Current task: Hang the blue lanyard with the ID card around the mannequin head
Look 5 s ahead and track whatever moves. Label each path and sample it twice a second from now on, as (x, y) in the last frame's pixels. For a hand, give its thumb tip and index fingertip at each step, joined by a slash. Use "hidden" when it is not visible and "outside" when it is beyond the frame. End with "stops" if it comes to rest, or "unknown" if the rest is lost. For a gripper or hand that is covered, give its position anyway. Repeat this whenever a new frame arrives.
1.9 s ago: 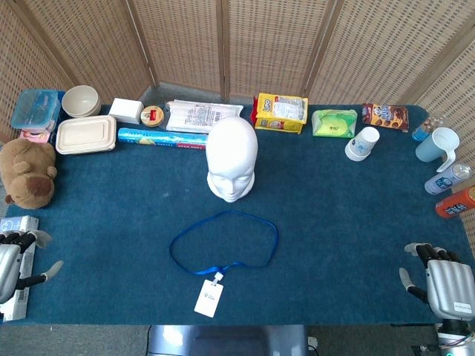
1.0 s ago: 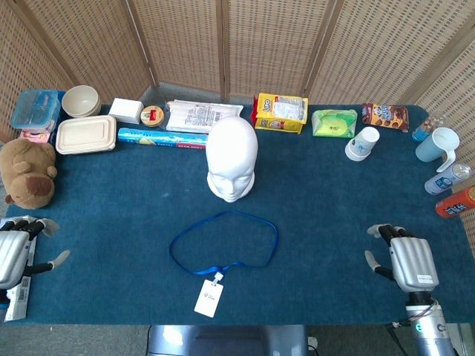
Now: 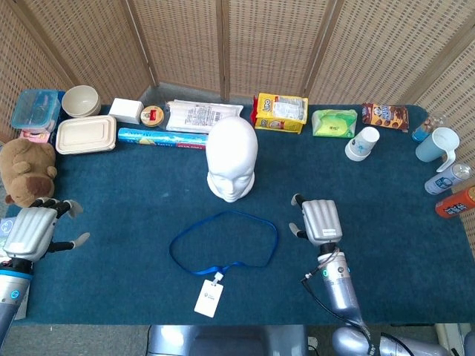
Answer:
left robot hand: (89, 234)/(73, 217) (97, 225)/(82, 206) (98, 229)/(84, 210) (97, 230)/(83, 211) (95, 232)/(81, 212) (94, 233)/(79, 213) (93, 233)/(79, 214) (95, 231)/(80, 212) (118, 221)/(110, 199) (152, 218)/(147, 196) (173, 220)/(169, 202)
right robot hand: (290, 224)/(292, 203) (274, 225)/(277, 205) (273, 227)/(277, 209) (273, 228)/(278, 211) (269, 227)/(273, 212) (271, 224)/(275, 215) (272, 222)/(275, 217) (271, 221)/(273, 218) (268, 223)/(269, 220) stops

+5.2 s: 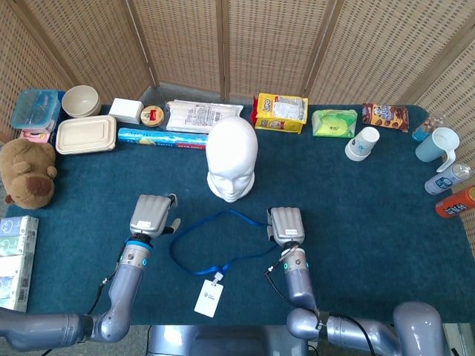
blue lanyard with ID card: (220, 263) (220, 263) (220, 263) (220, 263) (220, 263) (220, 264) (220, 264) (220, 264) (217, 260) (213, 252) (208, 235)
left robot hand: (180, 220)/(175, 205) (185, 224)/(180, 208) (190, 225)/(186, 212) (194, 227)/(191, 217) (195, 227)/(192, 222) (194, 227)/(191, 224) (192, 226)/(190, 224) (188, 223)/(185, 221) (181, 212)/(177, 212) (174, 200)/(167, 201) (164, 185)/(157, 188)
right robot hand: (269, 226)/(269, 223) (270, 226)/(271, 223) (271, 226)/(272, 223) (271, 226)/(273, 223) (272, 226)/(274, 223) (273, 226)/(274, 223) (274, 226)/(274, 223) (272, 226)/(273, 223) (263, 228)/(263, 225) (254, 230)/(254, 225) (253, 220)/(252, 216)

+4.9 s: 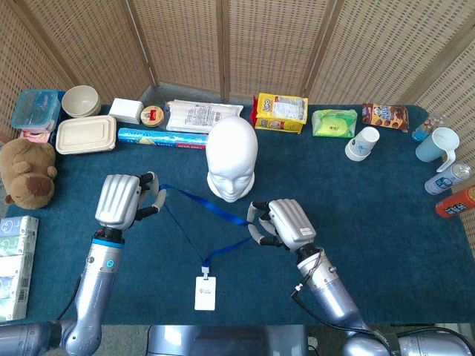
blue lanyard with ID card: (207, 242) (211, 207) (217, 189) (223, 177) (228, 170) (232, 164) (234, 165) (234, 166) (239, 180) stops
left robot hand: (164, 190)/(157, 193) (163, 166)/(156, 168) (168, 147)/(160, 149) (178, 135)/(171, 138) (183, 128)/(177, 131) (184, 127)/(177, 130) (180, 131)/(174, 133) (185, 144)/(180, 129) (186, 151)/(175, 105) (168, 166)/(158, 118) (126, 202)/(119, 157)
right robot hand: (250, 225)/(249, 221) (263, 200)/(262, 196) (271, 171)/(272, 167) (272, 150)/(272, 145) (272, 133)/(274, 128) (281, 122)/(283, 118) (284, 119)/(285, 115) (281, 124)/(281, 119) (272, 129)/(276, 99) (288, 135)/(290, 107) (327, 174)/(331, 148)

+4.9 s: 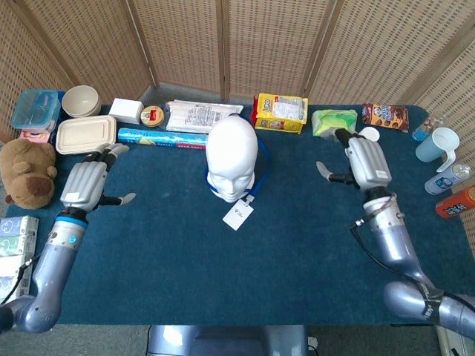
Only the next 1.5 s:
left robot hand: (135, 194)/(128, 148) (91, 236)/(81, 193) (64, 273)/(50, 234) (59, 280)/(45, 243)
right robot hand: (318, 162)/(321, 135) (361, 219)/(365, 197) (387, 256)/(392, 236) (395, 267)/(401, 247)

